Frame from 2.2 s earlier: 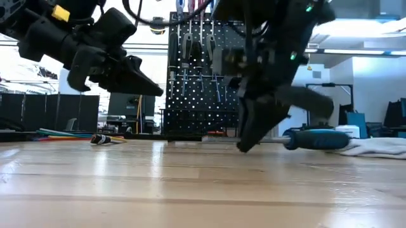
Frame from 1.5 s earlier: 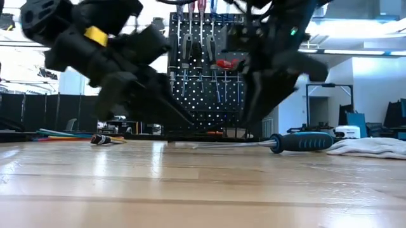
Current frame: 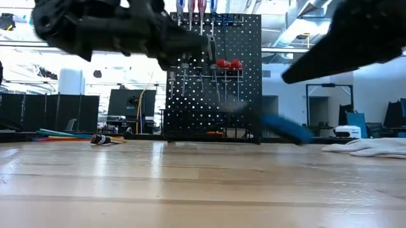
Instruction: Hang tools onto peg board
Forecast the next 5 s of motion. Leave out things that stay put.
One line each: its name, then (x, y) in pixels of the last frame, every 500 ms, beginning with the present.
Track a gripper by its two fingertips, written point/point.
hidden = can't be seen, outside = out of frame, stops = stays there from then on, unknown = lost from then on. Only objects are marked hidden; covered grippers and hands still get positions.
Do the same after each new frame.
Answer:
blue and black screwdriver: (270, 124) (209, 136) (185, 141) (193, 142) (200, 100) (203, 30) hidden hidden hidden hidden (235, 11)
robot's left gripper: (208, 43)/(208, 43) (176, 99)/(176, 99) (130, 131)/(120, 134) (122, 155)/(120, 156) (140, 126)/(140, 126) (164, 70)/(164, 70) (185, 4)/(185, 4) outside (193, 47)/(192, 43) (189, 70)/(187, 67) (188, 74)/(186, 71)
robot's right gripper: (284, 79)/(286, 80) (278, 106)/(281, 104) (284, 111)/(285, 109) (284, 112)/(285, 110) (300, 102)/(296, 102) (232, 61)/(237, 79) outside/(201, 6) outside outside (236, 24)/(236, 24) (229, 37)/(229, 37)

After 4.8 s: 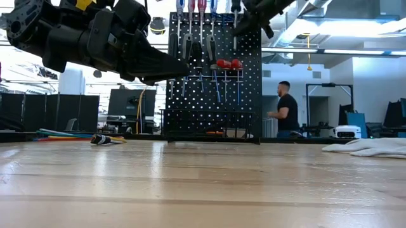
robot's left gripper: (188, 75)/(186, 71) (188, 74)/(186, 71) (188, 74)/(186, 71) (188, 74)/(186, 71) (188, 75)/(186, 71) (186, 82)/(184, 79) (164, 81)/(162, 79) (143, 53)/(143, 53) (111, 48)/(111, 48) (105, 60)/(105, 60) (106, 56)/(106, 56)
robot's right gripper: (232, 34)/(232, 34) (231, 38)/(231, 38) (233, 31)/(233, 31) (238, 40)/(238, 40) (241, 45)/(244, 47) (257, 57)/(261, 60) (279, 60)/(280, 64) (287, 49)/(282, 57) (304, 20)/(300, 24) (339, 6)/(338, 6) (343, 25)/(343, 26)

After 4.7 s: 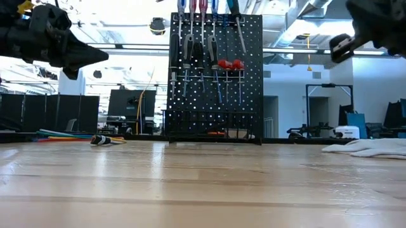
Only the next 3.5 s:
robot's left gripper: (107, 59)/(107, 59) (106, 57)/(106, 57) (104, 57)/(104, 57) (103, 66)/(103, 66) stops
robot's right gripper: (348, 3)/(347, 3) (341, 39)/(341, 40) (341, 41)/(340, 41) (341, 46)/(340, 46) stops

